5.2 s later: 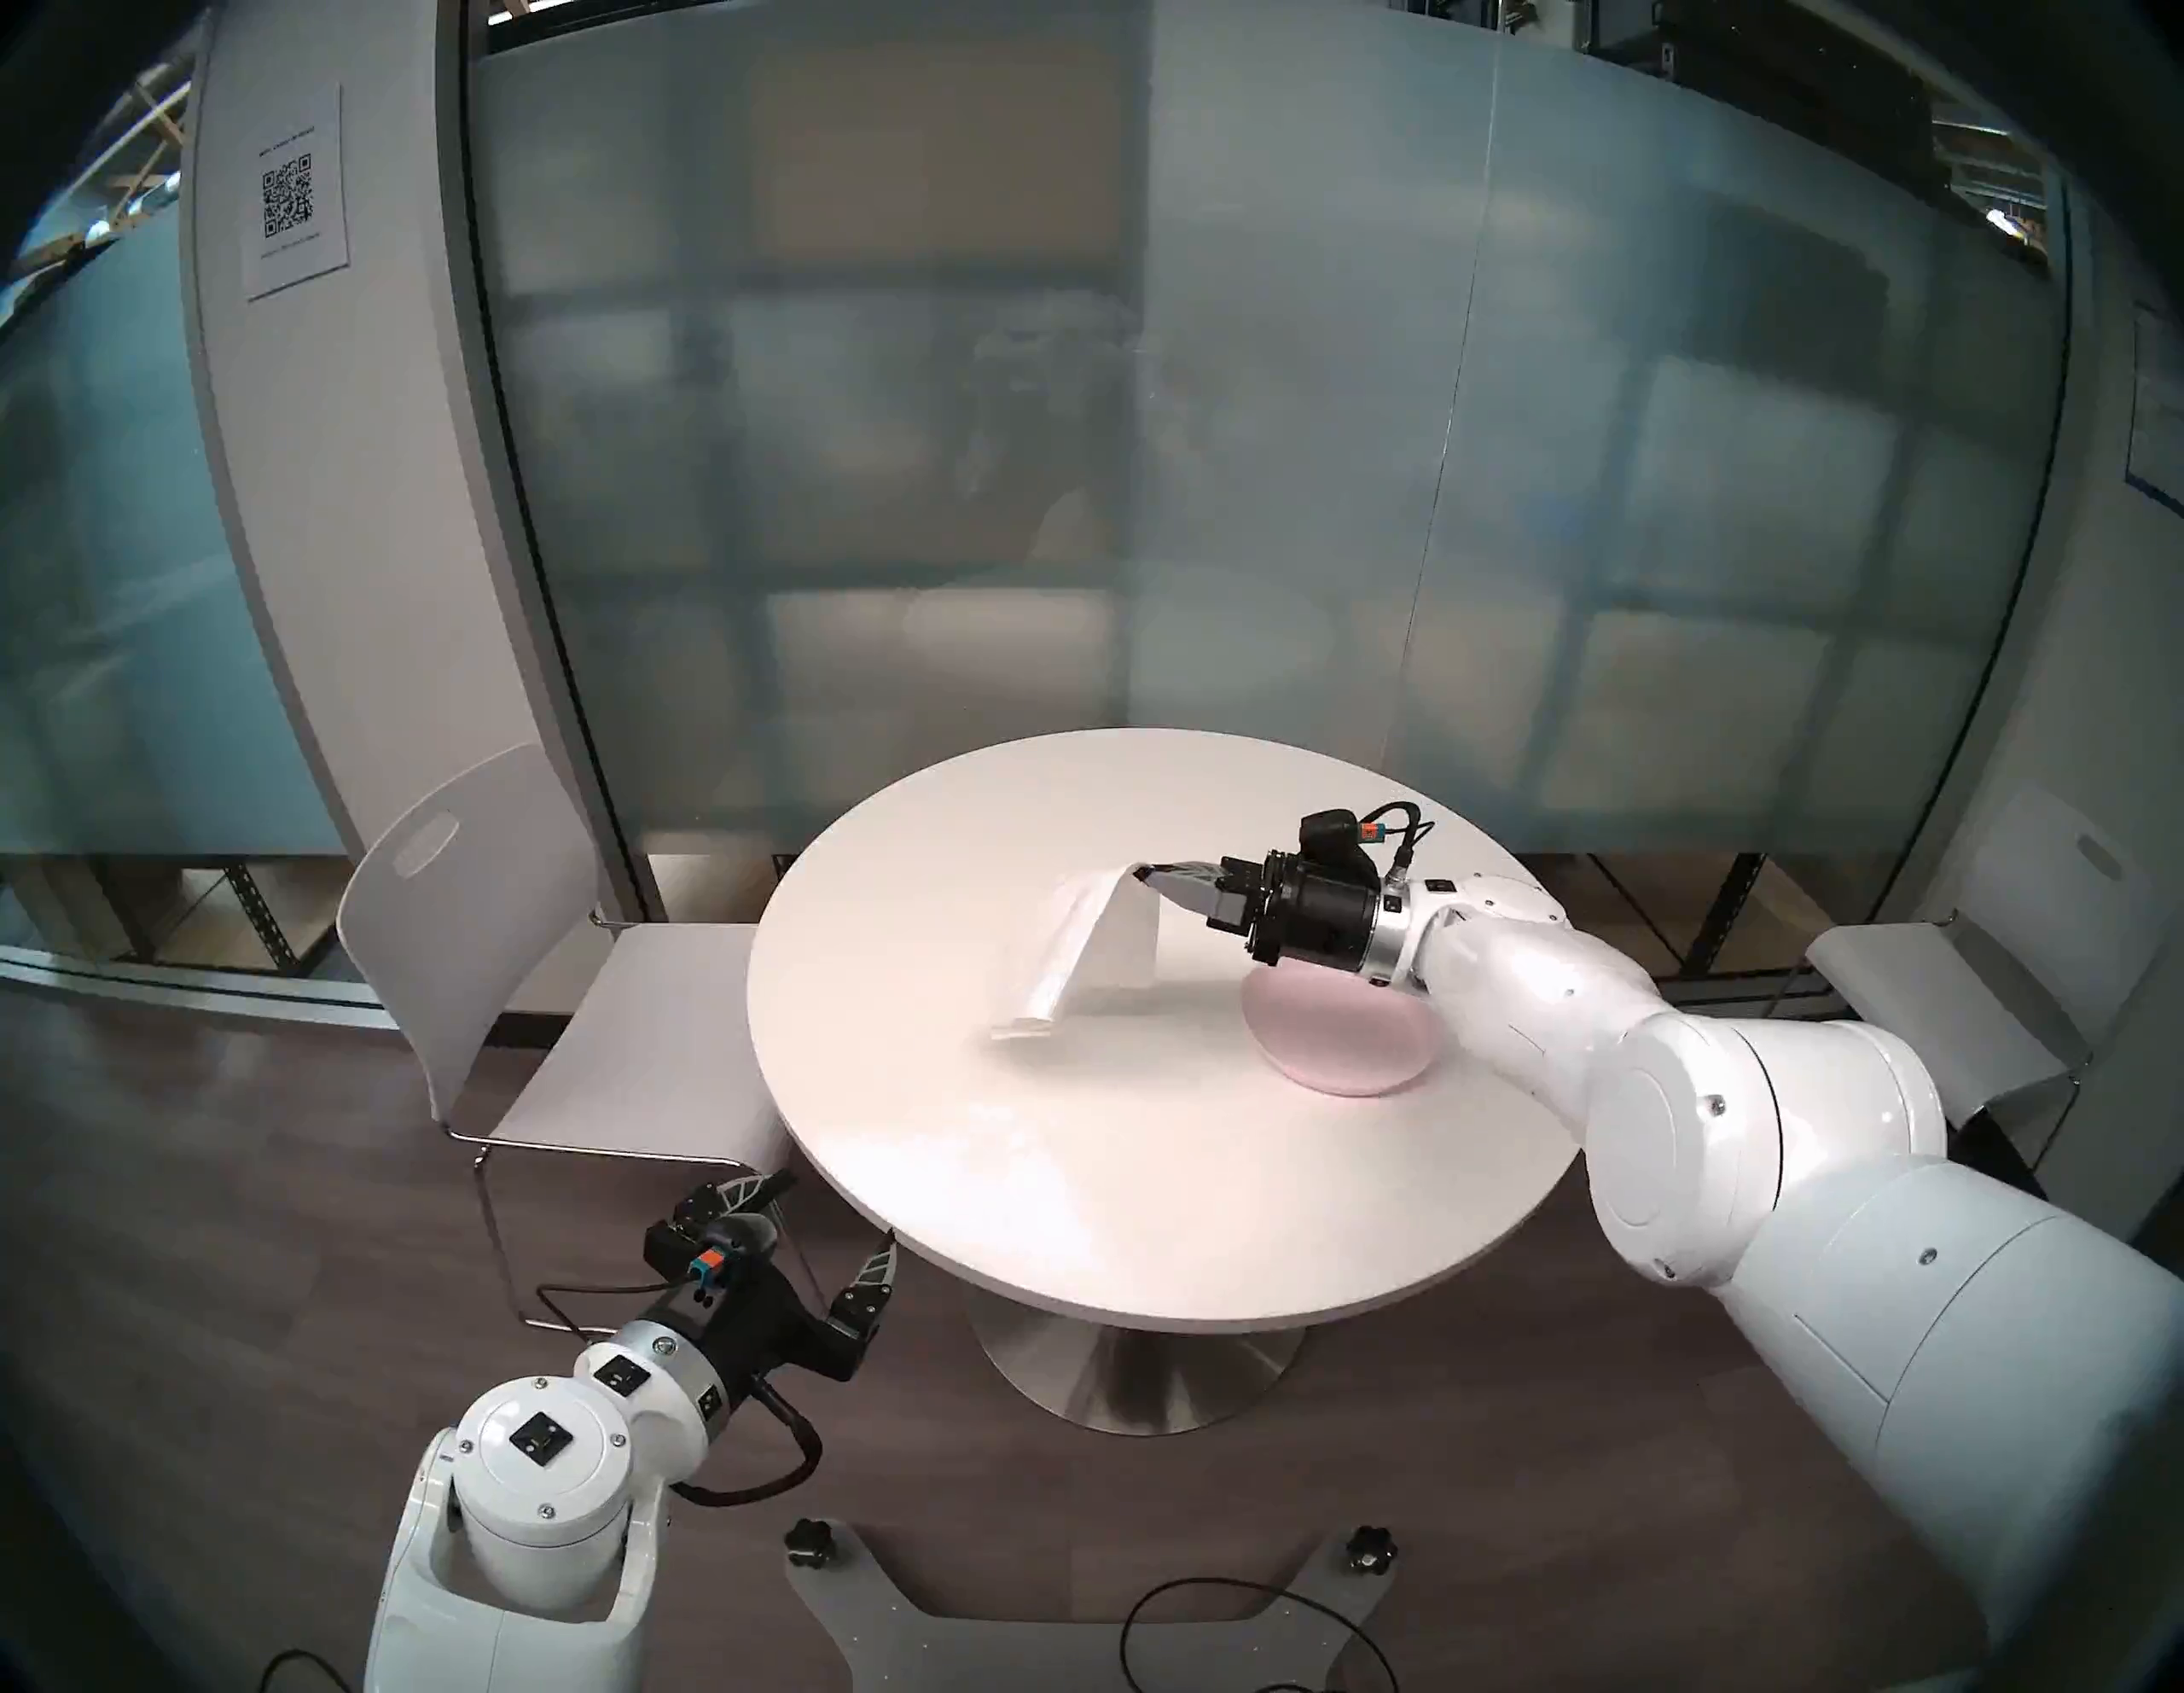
white paper napkin: (1082, 949) (1034, 1092) (1007, 1123) (1010, 1133) (1034, 1137) (1051, 1128) (1068, 1120) (1075, 1102) (1075, 1099) (1108, 1086) (1146, 1064)
robot's left gripper: (796, 1174)/(892, 1227) (797, 1192)/(893, 1241) (800, 1230)/(895, 1277) (797, 1253)/(892, 1299) stops
robot's right gripper: (1142, 872)/(1141, 874) (1130, 1018)/(1129, 1019) (1125, 1113)/(1124, 1115) (1130, 1142)/(1130, 1144) (1165, 1093)/(1155, 1142) (1187, 1048)/(1175, 1104) (1189, 1010)/(1174, 1067) (1182, 976)/(1166, 1031) (1178, 948)/(1159, 1008) (1201, 928)/(1180, 990) (1225, 905)/(1203, 969)

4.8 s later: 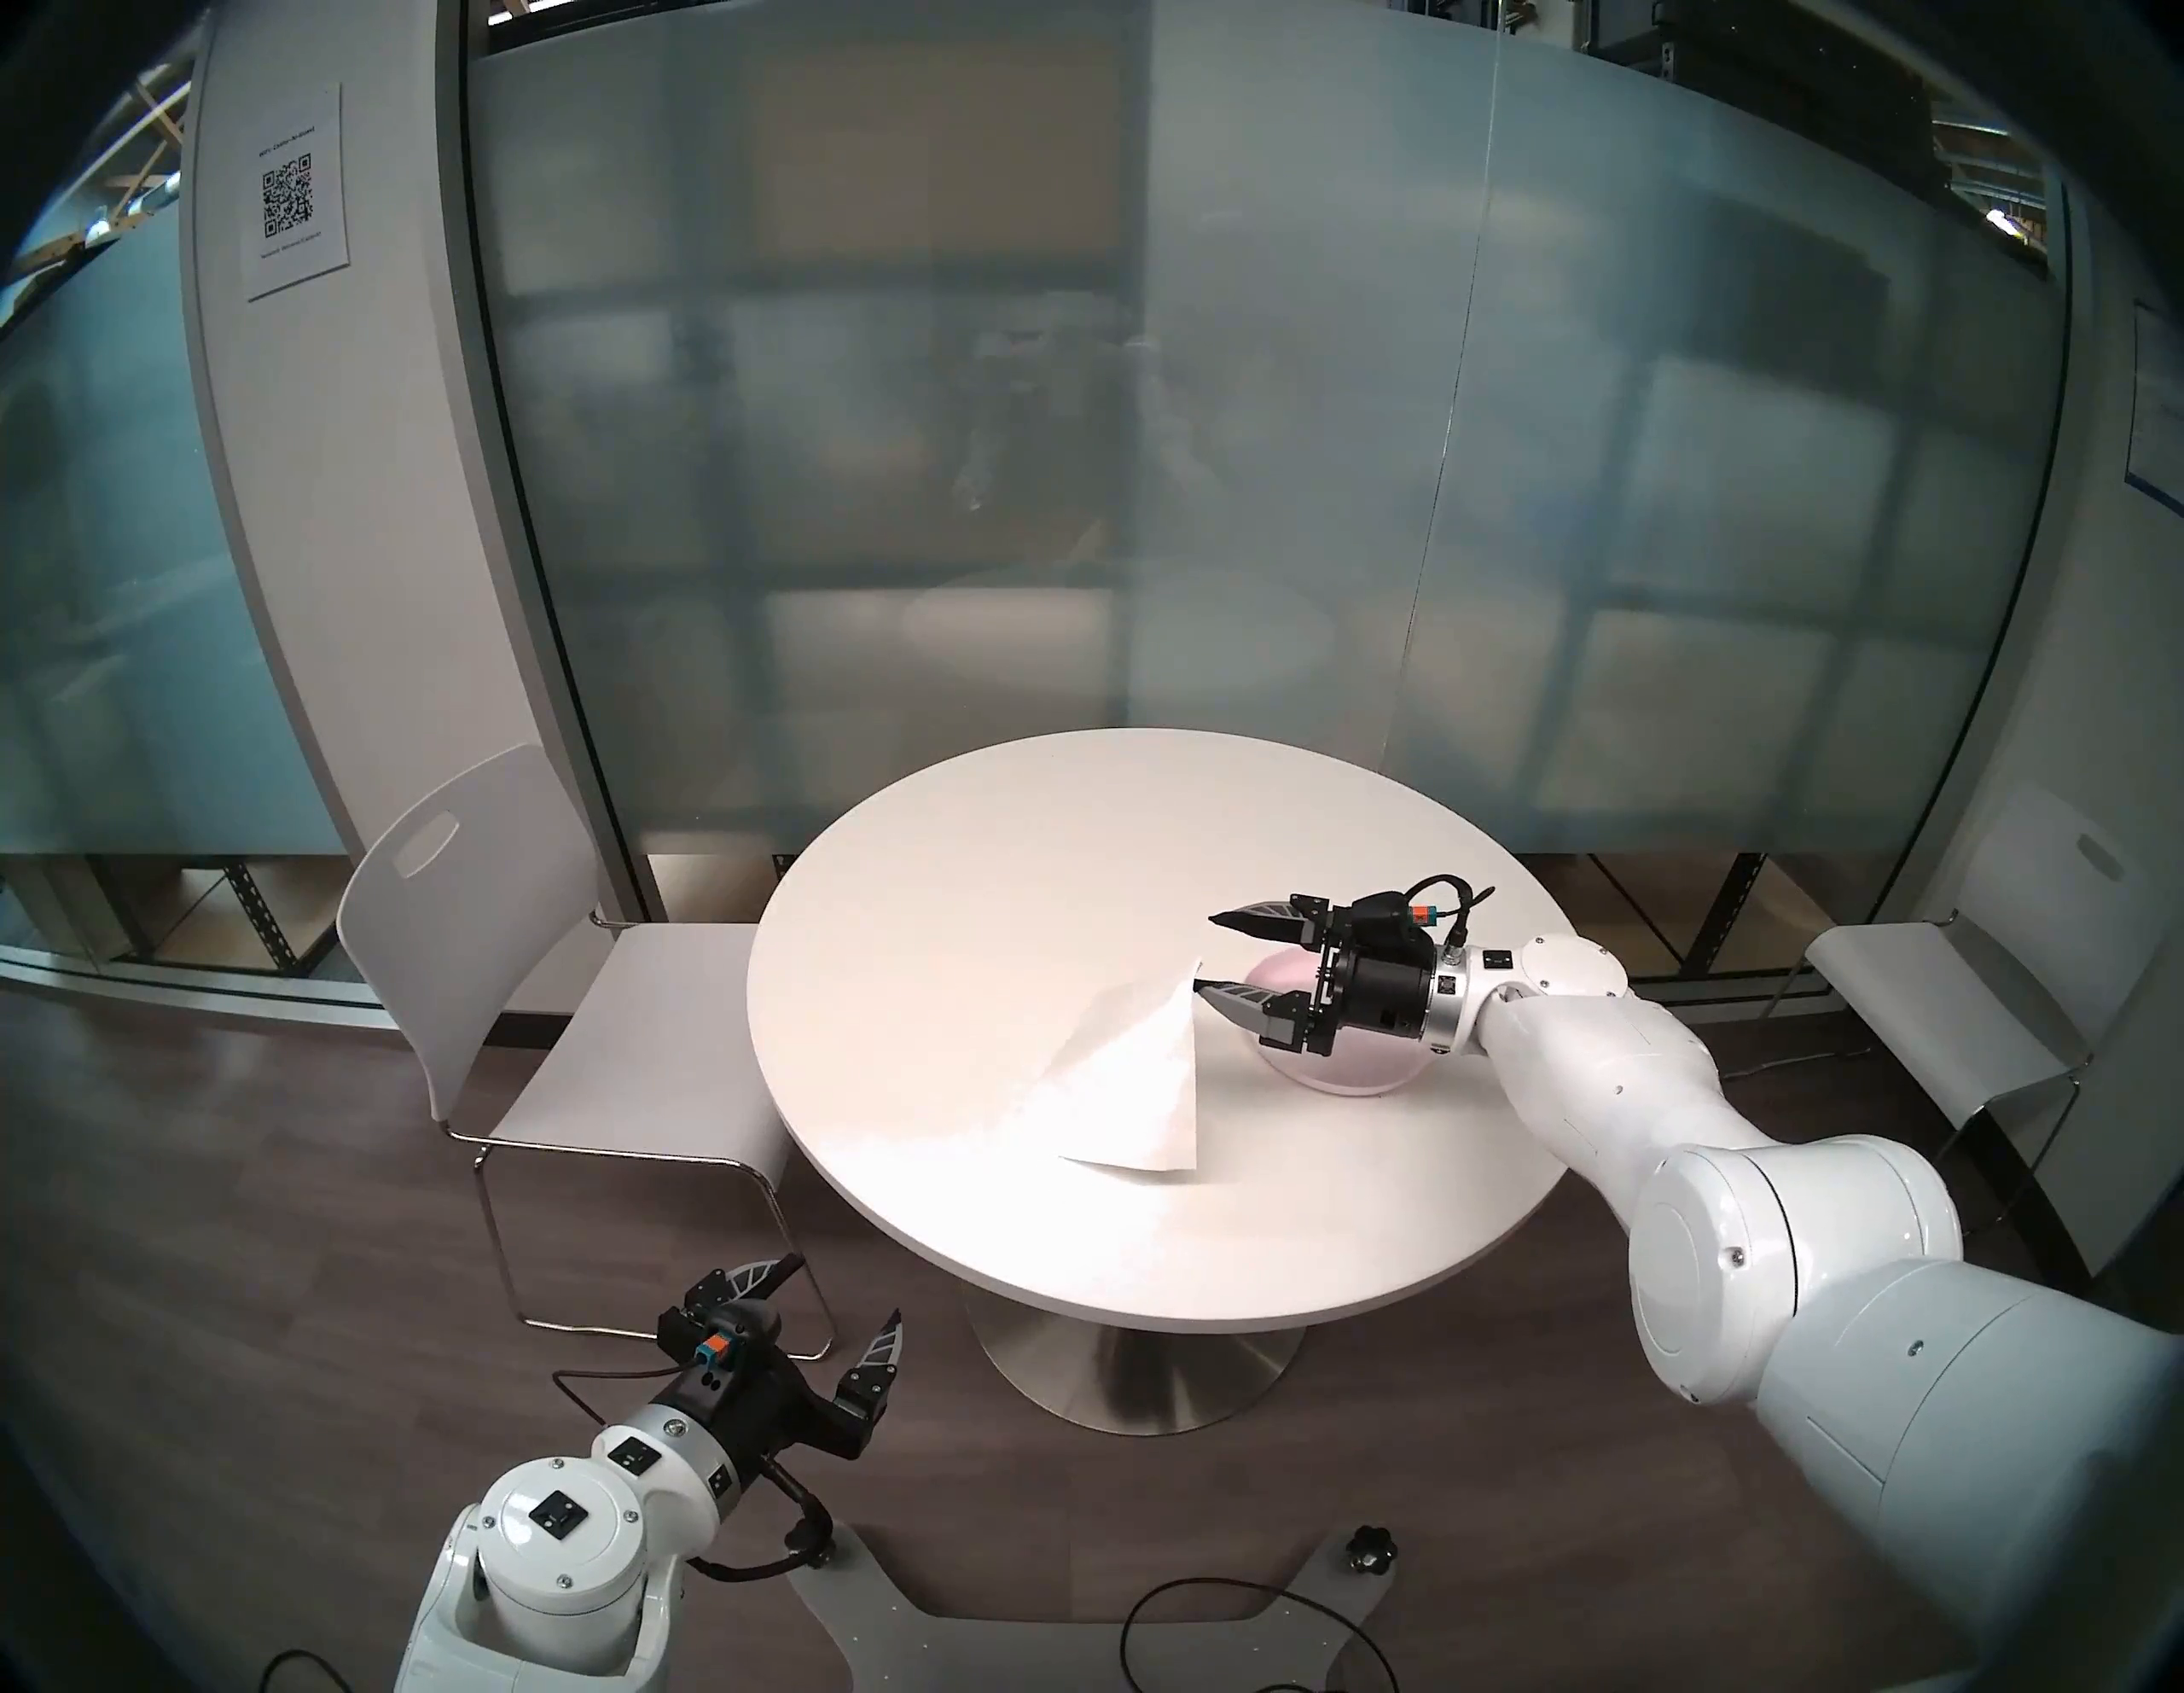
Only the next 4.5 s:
white paper napkin: (1123, 1082) (1181, 1038) (1191, 1000) (1108, 1088) (1092, 1106) stops
robot's left gripper: (804, 1258)/(898, 1307) (804, 1241)/(899, 1289) (790, 1231)/(885, 1278) (750, 1244)/(846, 1289) (722, 1254)/(819, 1298) (702, 1230)/(803, 1270) (660, 1187)/(769, 1217) (593, 1165)/(710, 1184) (551, 1165)/(674, 1173) (537, 1168)/(663, 1172)
robot's right gripper: (1214, 923)/(1193, 985) (1239, 866)/(1216, 931) (1204, 817)/(1181, 889) (1088, 910)/(1076, 990) (1053, 940)/(1046, 1025) (1162, 848)/(1148, 935) (1318, 811)/(1294, 890) (1477, 876)/(1447, 941) (1539, 932)/(1504, 982) (1533, 977)/(1478, 993)

